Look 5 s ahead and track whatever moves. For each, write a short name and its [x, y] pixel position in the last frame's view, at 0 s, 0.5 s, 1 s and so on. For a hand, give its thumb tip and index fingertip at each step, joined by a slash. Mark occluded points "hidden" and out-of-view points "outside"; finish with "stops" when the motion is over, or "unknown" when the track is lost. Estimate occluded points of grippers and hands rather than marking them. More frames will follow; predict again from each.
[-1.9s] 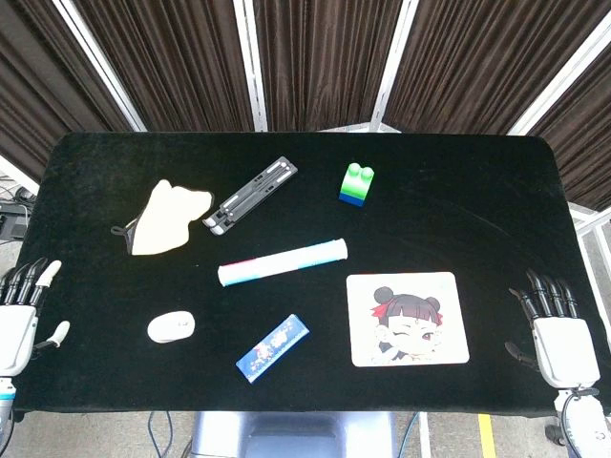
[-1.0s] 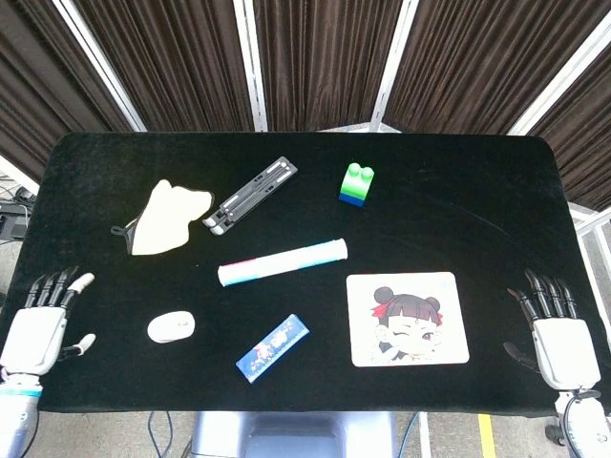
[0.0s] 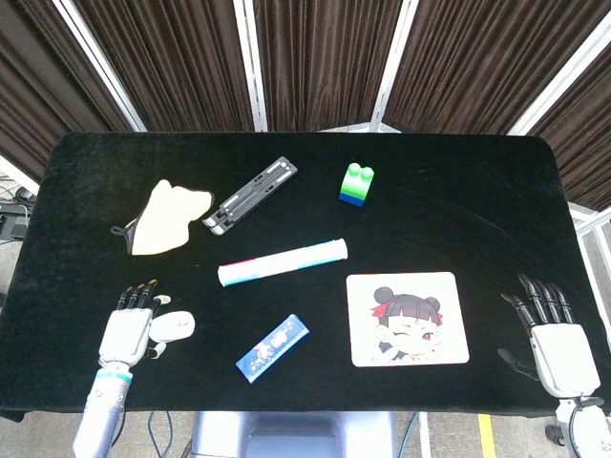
white computer mouse: [171, 326] [171, 326] [173, 330] [187, 317] [216, 284] [274, 275] [322, 278] [341, 293] [343, 299] stops
left robot hand: [164, 344]/[169, 299] [169, 343]/[174, 302] [175, 346]/[179, 311] [187, 333]/[193, 298] [215, 300]/[224, 263] [271, 291]/[286, 255] [316, 293]/[340, 257] [333, 304]/[363, 258] [291, 291]/[321, 228] [183, 283]/[195, 217] [86, 327]/[82, 257]
right robot hand: [498, 350]/[501, 294] [497, 351]/[500, 295] [496, 351]/[498, 295] [495, 352]/[498, 295] [500, 348]/[505, 292] [510, 342]/[519, 285] [518, 337]/[530, 280] [519, 337]/[531, 280] [512, 341]/[520, 285] [496, 342]/[500, 286] [448, 332]/[449, 277]

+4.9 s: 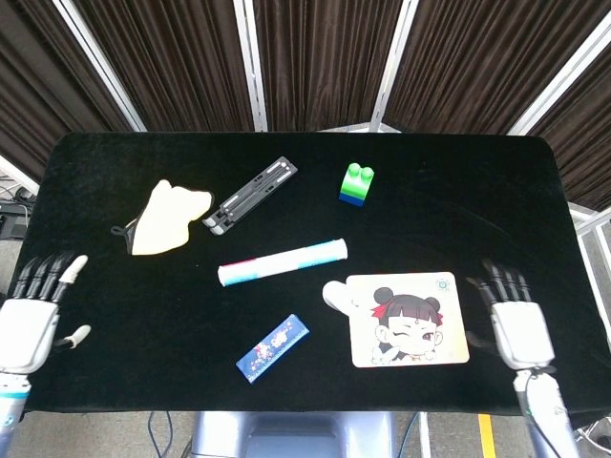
white computer mouse: [343, 299] [343, 299] [343, 299] [343, 299] [343, 298] [344, 297] [343, 294] [387, 296] [393, 323] [401, 317] [406, 314]
left robot hand: [89, 327]/[86, 258] [77, 325]/[69, 255] [76, 328]/[66, 257] [76, 329]/[65, 259] [78, 331]/[67, 260] [79, 332]/[70, 260] [80, 332]/[71, 261] [81, 332]/[72, 260] [89, 337]/[82, 265] [90, 338]/[85, 266] [91, 339]/[87, 267]
right robot hand: [465, 334]/[467, 279] [380, 323]/[378, 271] [356, 320]/[358, 268] [336, 317]/[342, 265] [336, 315]/[343, 268] [339, 312]/[345, 281] [339, 309]/[344, 277] [386, 313]/[388, 279] [391, 340]/[398, 284] [401, 333]/[401, 288] [407, 330]/[401, 288]

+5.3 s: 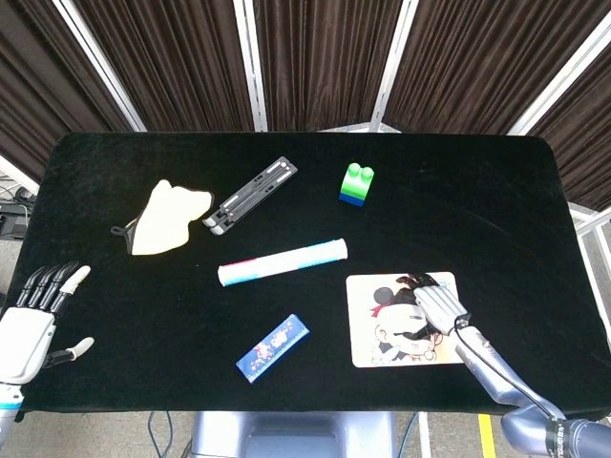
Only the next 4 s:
white computer mouse: [402, 319] [400, 313] [400, 313] [400, 312] [398, 309] [392, 303] [386, 302] [381, 302] [380, 302]
right robot hand: [401, 334]/[396, 281] [408, 332]/[393, 282] [420, 329]/[411, 275] [416, 327]/[408, 274] [410, 320]/[405, 268] [405, 311]/[403, 257] [399, 308]/[394, 253] [398, 302]/[394, 248] [405, 295]/[405, 241]

